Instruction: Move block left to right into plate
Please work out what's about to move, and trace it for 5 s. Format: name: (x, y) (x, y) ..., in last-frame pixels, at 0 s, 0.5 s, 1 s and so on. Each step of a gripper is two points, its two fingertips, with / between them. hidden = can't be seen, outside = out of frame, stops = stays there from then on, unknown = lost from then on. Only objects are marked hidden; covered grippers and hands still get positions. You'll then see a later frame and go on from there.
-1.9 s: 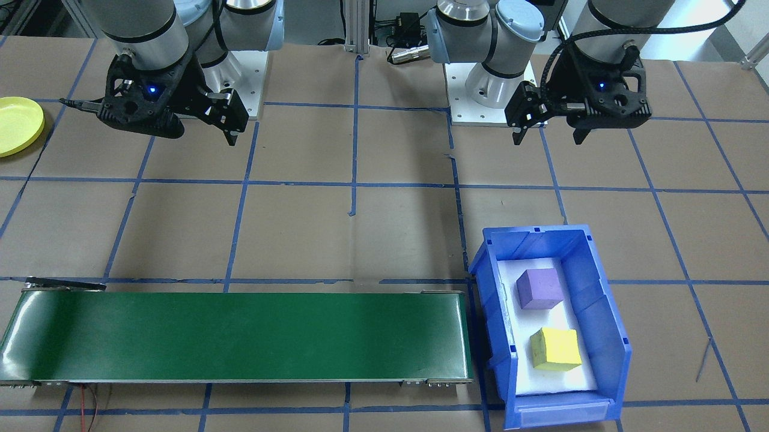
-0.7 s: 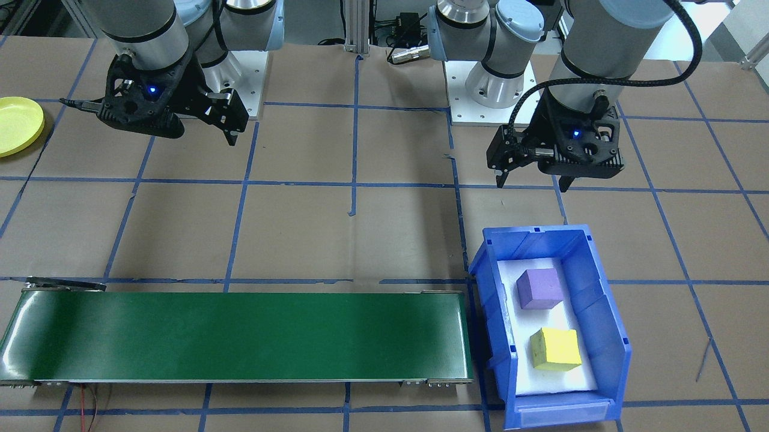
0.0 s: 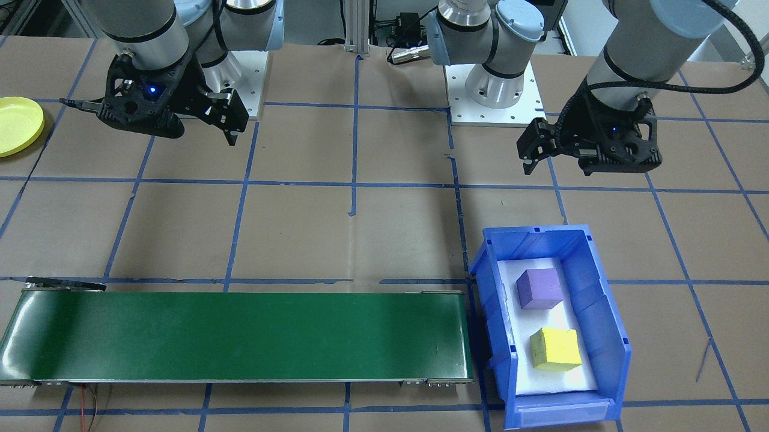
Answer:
purple block: (540, 288) (540, 288) (540, 288) (540, 288) (540, 288) (540, 288) (540, 288) (543, 289) (552, 291) (560, 293) (508, 307)
robot's left gripper: (581, 171)/(526, 170) (600, 201)/(545, 201) (582, 193)/(529, 192) (582, 213)/(529, 212) (580, 247)/(529, 246) (584, 262)/(535, 264) (575, 273)/(527, 274) (565, 288)/(524, 288) (536, 284)/(530, 284) (559, 285)/(554, 286) (534, 277)/(528, 276)

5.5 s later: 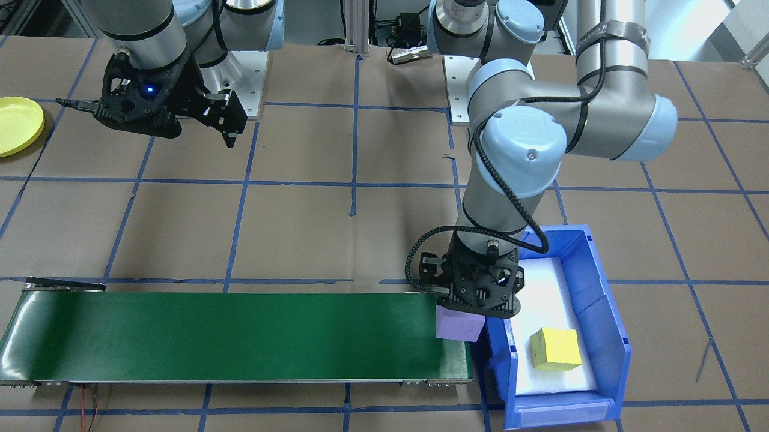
purple block: (460, 319) (450, 325) (440, 330) (423, 333) (407, 334) (391, 334) (372, 334) (354, 334) (335, 334) (316, 334) (297, 334)
yellow block: (555, 348) (555, 348) (555, 348) (555, 348) (555, 348) (555, 348) (557, 348) (558, 349) (556, 348) (514, 338) (473, 328)
robot's left gripper: (465, 306)/(454, 304) (453, 325)/(429, 321) (463, 323)/(412, 314) (473, 324)/(418, 314) (557, 337)/(498, 334) (596, 346)/(542, 345) (581, 347)/(533, 345) (558, 357)/(544, 357) (564, 343)/(549, 343) (532, 303)/(515, 303) (455, 310)/(435, 309)
robot's right gripper: (229, 142)/(171, 134) (232, 139)/(173, 131) (233, 140)/(175, 132) (234, 140)/(175, 132) (234, 143)/(176, 135) (242, 203)/(185, 197) (260, 270)/(205, 266) (260, 319)/(208, 312) (276, 314)/(230, 303) stops

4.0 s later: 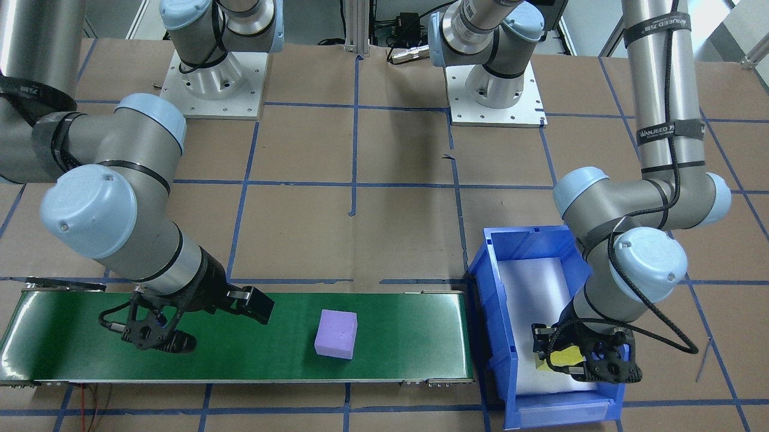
purple block: (336, 334) (318, 334) (299, 334) (280, 335) (249, 336) (217, 337) hidden hidden hidden hidden hidden
yellow block: (560, 349) (518, 339) (477, 329) (435, 319) (427, 325) (419, 331) (403, 334) (381, 334) (359, 334) (339, 334) (321, 334)
robot's left gripper: (564, 347)/(550, 347) (540, 304)/(523, 304) (460, 308)/(440, 307) (450, 333)/(419, 330) (456, 338)/(410, 337) (472, 326)/(418, 325) (565, 249)/(507, 253) (592, 183)/(534, 187) (561, 169)/(503, 168) stops
robot's right gripper: (274, 315)/(228, 303) (280, 312)/(235, 301) (280, 312)/(234, 303) (281, 326)/(233, 321) (265, 336)/(242, 335) (220, 339)/(198, 339) (66, 273)/(38, 276) outside outside outside outside

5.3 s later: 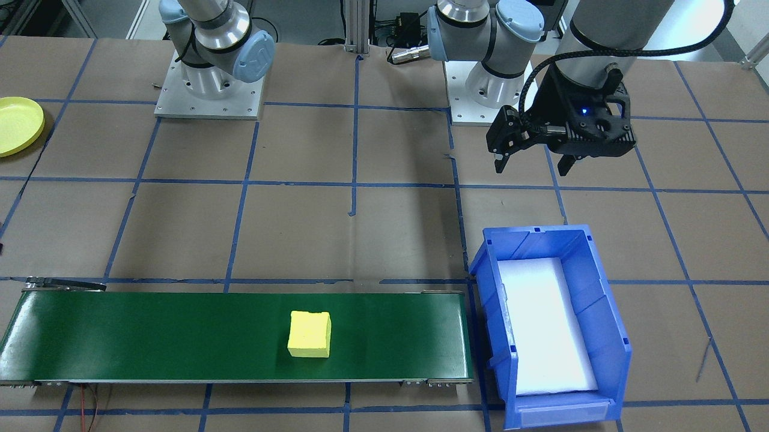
yellow block: (309, 334) (291, 334) (272, 335) (249, 335) (227, 335) (209, 336) hidden hidden hidden (1, 126) (4, 128)
robot's left gripper: (558, 172)/(499, 169) (557, 169)/(499, 166) (564, 163)/(505, 161) stops
robot's right gripper: (21, 261)/outside (173, 293)/(120, 295) (210, 314)/(161, 313) (216, 324)/(169, 324) (222, 326)/(177, 327) (218, 327)/(192, 329) (202, 328)/(187, 330) (63, 266)/(43, 269) outside outside (6, 112)/outside

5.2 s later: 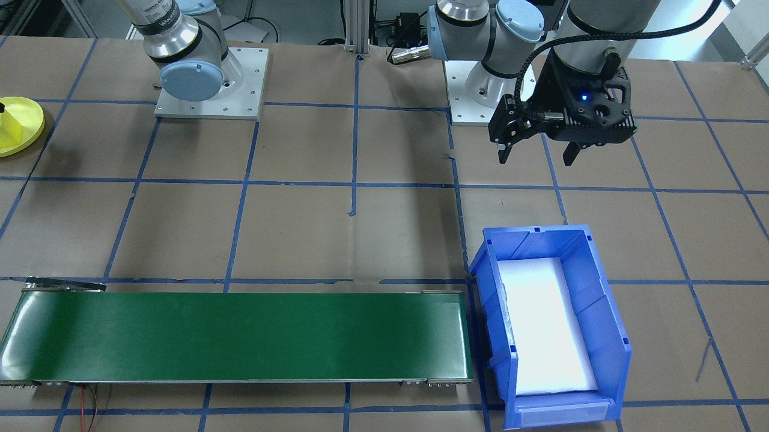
robot's left gripper: (564, 162)/(504, 159) (566, 162)/(506, 160) (566, 162)/(506, 160) (566, 162)/(506, 160) (567, 162)/(507, 160) (564, 163)/(504, 161) (547, 164)/(488, 160) (540, 164)/(481, 160) stops
robot's right gripper: (2, 114)/outside outside (67, 183)/(15, 190) (169, 148)/(103, 153) (248, 151)/(187, 156) (239, 157)/(178, 160) (230, 159)/(167, 161) (211, 165)/(146, 171) (218, 163)/(155, 171) stops

